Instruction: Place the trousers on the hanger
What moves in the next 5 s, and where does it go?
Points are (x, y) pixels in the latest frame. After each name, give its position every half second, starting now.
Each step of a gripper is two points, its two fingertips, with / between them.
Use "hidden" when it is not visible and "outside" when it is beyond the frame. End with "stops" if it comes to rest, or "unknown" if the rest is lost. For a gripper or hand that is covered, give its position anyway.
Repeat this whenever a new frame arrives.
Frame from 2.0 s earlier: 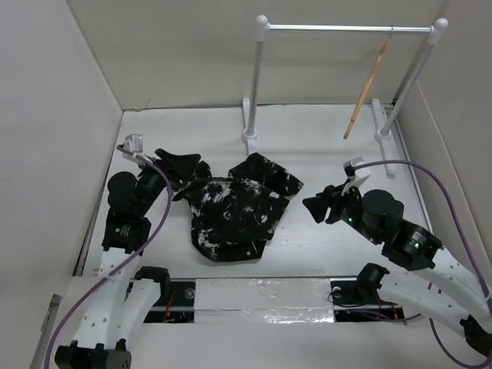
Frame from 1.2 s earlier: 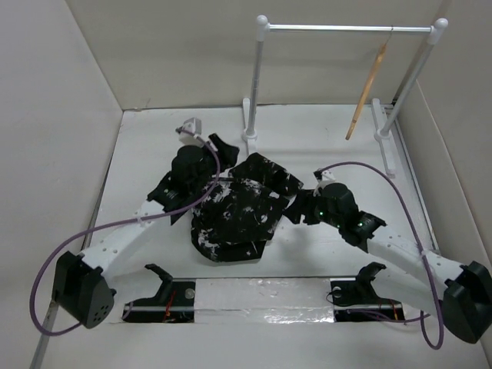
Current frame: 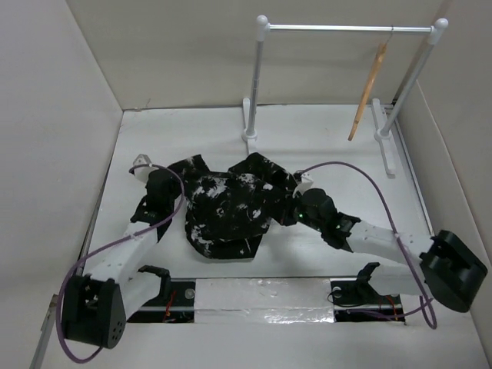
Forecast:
black and white patterned trousers: (230, 204) (196, 135) (250, 184) (275, 203) (280, 202) (279, 199) (270, 192) (270, 203) (281, 214) stops
robot's left gripper: (178, 176)/(179, 174) (105, 72)/(107, 70) (217, 95)/(237, 88) (206, 182)/(212, 180) (205, 238)/(224, 233) (205, 241)/(219, 235) (180, 147)/(182, 146) (228, 175)/(251, 172) (194, 174)/(217, 164) (151, 200)/(168, 179) (137, 211)/(149, 185)
robot's right gripper: (266, 212)/(266, 212) (235, 145)/(235, 145) (332, 163)/(332, 163) (339, 160)/(339, 160) (357, 151)/(357, 151) (356, 151)/(356, 151) (349, 152)/(349, 152) (372, 171)/(372, 171) (375, 156)/(386, 164) (276, 208)/(280, 207) (260, 220)/(264, 217)

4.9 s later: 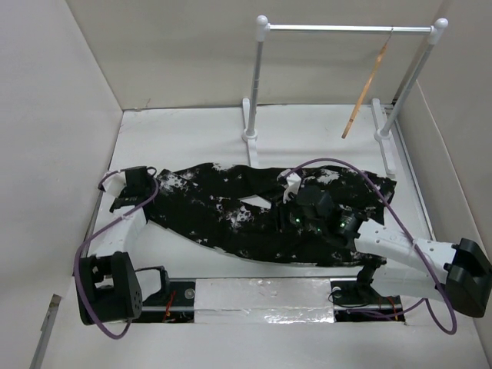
black and white patterned trousers: (281, 214) (281, 213) (284, 214) (287, 214) (288, 214) (288, 214) (288, 214) (288, 213) (288, 213) (281, 208) (278, 204)
robot's left gripper: (138, 210)/(151, 185) (155, 193)/(156, 191) (227, 198)/(232, 196) (192, 196)/(211, 183) (181, 200)/(195, 191) (181, 194)/(193, 187) (186, 187)/(193, 184) (184, 185)/(186, 184) (142, 163)/(144, 162) (113, 125)/(114, 123) (117, 97)/(118, 95)
robot's right gripper: (260, 219)/(265, 217) (259, 225)/(263, 222) (264, 218)/(268, 215) (276, 207)/(276, 207) (275, 208)/(275, 208) (277, 207)/(279, 206) (277, 206)/(278, 206) (281, 201)/(284, 200) (282, 201)/(284, 200) (302, 189)/(302, 189) (296, 188)/(296, 188)

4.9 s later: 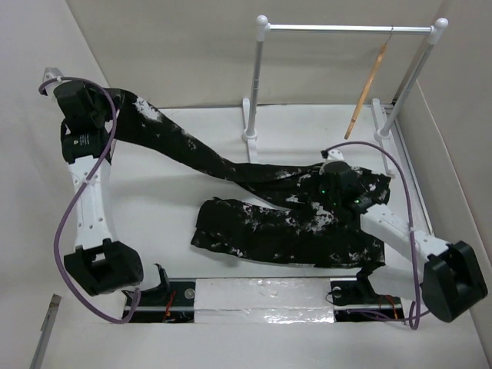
black and white patterned trousers: (277, 204) (281, 207) (281, 207) (283, 206) (288, 208) (290, 209) (290, 209) (290, 209) (289, 207) (286, 204) (284, 202)
robot's left gripper: (116, 93)/(117, 91) (126, 121)/(127, 118) (122, 109)/(122, 107) (120, 133)/(121, 130) (132, 179)/(138, 167) (171, 185)/(185, 178) (157, 201)/(171, 194) (165, 200)/(167, 198) (165, 152)/(167, 150) (143, 126)/(145, 123) (122, 146)/(129, 130)
robot's right gripper: (305, 188)/(305, 188) (238, 196)/(252, 185) (205, 191)/(218, 178) (221, 177)/(221, 177) (228, 141)/(235, 138) (232, 146)/(251, 137) (239, 187)/(255, 176) (249, 194)/(265, 184) (258, 190)/(265, 186) (266, 182)/(269, 180) (275, 185)/(277, 184)

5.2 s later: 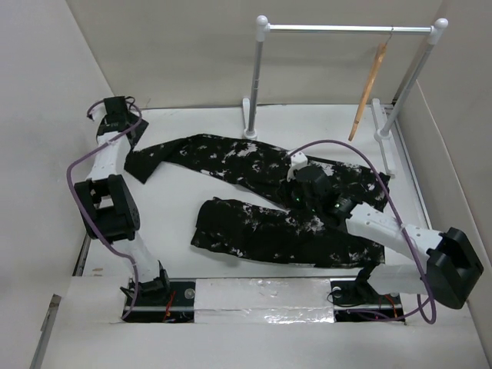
robot's left gripper: (134, 144)/(144, 129) (184, 205)/(188, 201) (182, 209)/(189, 199) (138, 187)/(142, 176) (139, 179)/(142, 172) (144, 152)/(145, 150) (131, 133)/(135, 120) (117, 130)/(129, 108) (195, 166)/(197, 165) (192, 219)/(200, 210) (196, 228)/(203, 220)
robot's right gripper: (276, 191)/(276, 191) (286, 196)/(286, 196) (282, 199)/(282, 199) (279, 205)/(279, 205) (275, 207)/(275, 207) (272, 209)/(272, 209) (261, 210)/(261, 210) (255, 216)/(255, 216) (263, 210)/(263, 210) (269, 213)/(269, 213) (270, 214)/(270, 214)

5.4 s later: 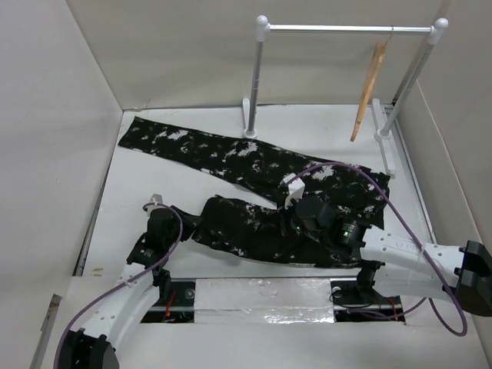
black and white patterned trousers: (280, 198) (280, 198) (280, 198) (278, 198) (265, 197) (265, 202) (265, 202) (277, 189) (282, 183) stops
robot's left gripper: (198, 221)/(201, 218) (195, 220)/(199, 216) (195, 218)/(198, 215) (190, 209)/(192, 208) (115, 170)/(116, 168) (97, 178)/(99, 176) (109, 181)/(111, 180) (109, 182)/(111, 180) (118, 171)/(120, 169) (119, 163)/(121, 162) (123, 171)/(125, 170)
robot's right gripper: (269, 215)/(269, 215) (268, 217)/(269, 217) (269, 217)/(269, 217) (273, 213)/(278, 211) (332, 189)/(353, 199) (378, 189)/(392, 208) (377, 184)/(377, 184) (391, 134)/(398, 141) (371, 168)/(384, 182) (410, 211)/(415, 229) (405, 210)/(407, 217)

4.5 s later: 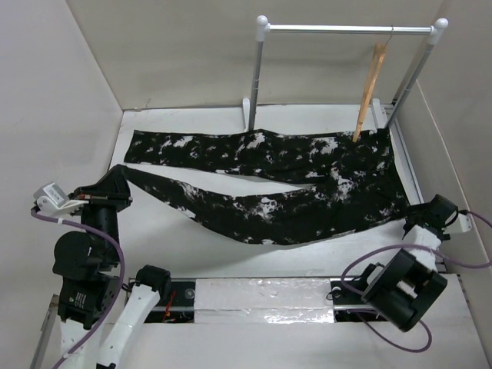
black and white patterned trousers: (282, 183) (282, 184) (278, 189) (276, 197) (276, 191) (278, 178) (279, 171) (278, 168) stops
robot's left gripper: (119, 163)/(121, 162) (123, 171)/(125, 170) (95, 178)/(96, 176) (65, 188)/(66, 187) (133, 158)/(134, 156) (97, 156)/(98, 154) (93, 139)/(94, 138) (94, 141)/(95, 139) (108, 125)/(110, 124) (114, 120)/(121, 113) (126, 158)/(137, 147)
robot's right gripper: (410, 211)/(415, 229) (405, 210)/(407, 217) (421, 200)/(421, 200) (431, 203)/(431, 203) (421, 194)/(421, 194) (413, 176)/(413, 176) (416, 162)/(416, 162) (413, 154)/(413, 154) (410, 151)/(410, 151) (411, 146)/(412, 148) (401, 134)/(413, 154)

